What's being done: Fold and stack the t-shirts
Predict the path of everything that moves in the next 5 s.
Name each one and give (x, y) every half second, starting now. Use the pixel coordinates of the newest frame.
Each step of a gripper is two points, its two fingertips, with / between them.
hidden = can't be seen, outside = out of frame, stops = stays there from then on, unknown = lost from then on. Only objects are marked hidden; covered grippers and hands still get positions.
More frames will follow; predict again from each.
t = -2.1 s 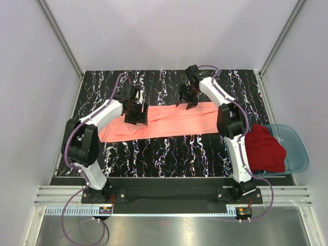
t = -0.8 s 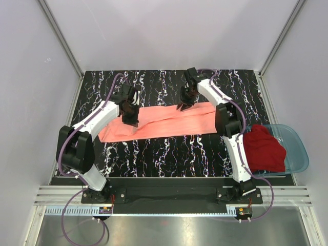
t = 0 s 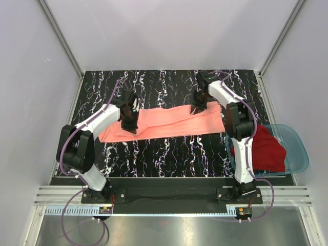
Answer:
robot's left gripper: (136, 133)/(136, 133) (136, 133)/(136, 133) (136, 121)/(136, 121) (138, 119)/(140, 119) (115, 128)/(123, 124) (114, 132)/(121, 127) (114, 132)/(122, 128) (117, 131)/(119, 130) (119, 131)/(119, 131) (118, 126)/(118, 126) (117, 121)/(117, 121)
robot's right gripper: (191, 113)/(194, 114) (199, 115)/(203, 116) (198, 109)/(209, 113) (208, 107)/(218, 115) (206, 108)/(216, 115) (208, 111)/(217, 118) (209, 113)/(219, 120) (212, 111)/(220, 119) (213, 110)/(219, 117) (217, 106)/(221, 112) (217, 107)/(219, 111)

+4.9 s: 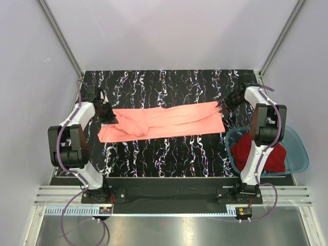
salmon pink t-shirt: (163, 122) (163, 122) (159, 118) (160, 113) (160, 111) (161, 112) (161, 112) (161, 115) (161, 119) stops
robot's left gripper: (118, 122)/(118, 122) (117, 112)/(117, 112) (116, 84)/(116, 84) (116, 78)/(116, 78) (119, 75)/(119, 75) (117, 80)/(117, 80) (115, 82)/(115, 82) (114, 99)/(114, 99) (110, 106)/(110, 106) (109, 111)/(109, 111) (109, 113)/(109, 113)
robot's right gripper: (217, 107)/(220, 111) (218, 106)/(218, 106) (215, 98)/(215, 98) (215, 88)/(215, 88) (214, 85)/(214, 85) (214, 89)/(214, 89) (215, 86)/(215, 86) (213, 98)/(213, 98) (218, 102)/(218, 102) (219, 105)/(219, 105) (218, 108)/(218, 108)

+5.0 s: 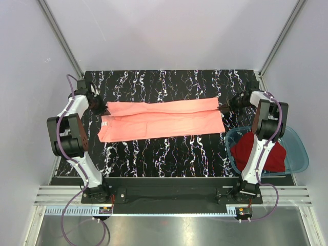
robot's left gripper: (109, 113)/(109, 113) (107, 115)/(107, 115) (107, 119)/(109, 118) (99, 103)/(102, 101) (110, 114)/(113, 112) (111, 109)/(114, 106) (107, 99)/(112, 95) (152, 96)/(154, 96) (150, 102)/(151, 102) (150, 113)/(151, 113) (148, 115)/(149, 115)
robot's right gripper: (218, 108)/(218, 108) (218, 109)/(218, 109) (218, 111)/(218, 111) (216, 92)/(219, 96) (208, 100)/(208, 100) (212, 100)/(212, 100) (215, 96)/(217, 98) (206, 98)/(209, 100) (201, 101)/(201, 101) (200, 105)/(200, 105) (200, 105)/(200, 106)

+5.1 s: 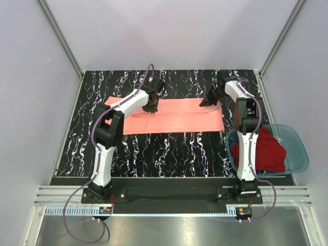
salmon pink t-shirt: (161, 116) (161, 116) (161, 116) (161, 116) (162, 115) (161, 118) (151, 125) (150, 127) (150, 128) (148, 121) (147, 115)
robot's left gripper: (149, 112)/(151, 112) (144, 108)/(154, 109) (116, 111)/(127, 100) (119, 119)/(125, 105) (117, 122)/(124, 110) (115, 113)/(125, 104) (117, 97)/(130, 91) (114, 75)/(131, 69) (131, 116)/(144, 107) (138, 115)/(149, 107) (135, 104)/(147, 100)
robot's right gripper: (200, 106)/(200, 106) (200, 101)/(207, 105) (194, 100)/(206, 102) (188, 104)/(200, 102) (189, 110)/(202, 108) (188, 120)/(202, 119) (160, 141)/(175, 144) (167, 133)/(183, 132) (179, 139)/(195, 138) (176, 140)/(190, 139) (166, 137)/(179, 138)

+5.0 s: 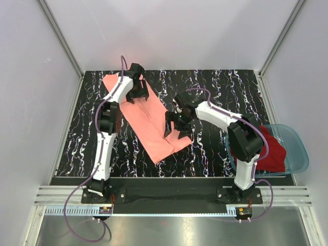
salmon pink t-shirt: (147, 114) (146, 114) (146, 114) (146, 115) (143, 124) (142, 126) (142, 126) (144, 125) (148, 124) (156, 120) (156, 120)
robot's left gripper: (134, 103)/(146, 100) (133, 91)/(148, 89) (135, 159)/(146, 154) (125, 147)/(138, 140) (106, 123)/(117, 114) (107, 103)/(117, 96) (108, 101)/(116, 94) (107, 100)/(115, 92) (111, 108)/(119, 100) (126, 123)/(136, 118) (126, 154)/(137, 148)
robot's right gripper: (165, 137)/(178, 138) (179, 135)/(191, 137) (186, 136)/(194, 137) (187, 141)/(188, 141) (169, 166)/(169, 166) (160, 111)/(169, 113) (158, 97)/(161, 99) (153, 99)/(154, 100) (166, 99)/(166, 99) (180, 99)/(187, 103) (174, 148)/(184, 151)

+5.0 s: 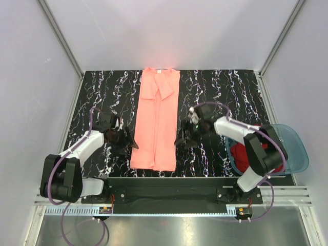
salmon pink t-shirt: (156, 120) (156, 120) (156, 120) (158, 121) (158, 121) (158, 117) (159, 103) (159, 101) (159, 99) stops
robot's left gripper: (127, 153)/(138, 147) (126, 165)/(136, 158) (125, 169)/(135, 161) (130, 169)/(137, 163) (135, 168)/(136, 168) (137, 159)/(137, 159) (142, 111)/(142, 111) (141, 107)/(141, 107) (145, 101)/(145, 100) (144, 99)/(146, 97) (136, 94)/(142, 91)
robot's right gripper: (175, 144)/(185, 147) (169, 164)/(175, 167) (175, 166)/(175, 166) (178, 167)/(178, 167) (178, 167)/(178, 167) (175, 153)/(175, 153) (178, 114)/(178, 114) (178, 106)/(178, 106) (178, 102)/(178, 102) (178, 99)/(178, 99) (181, 91)/(186, 96)

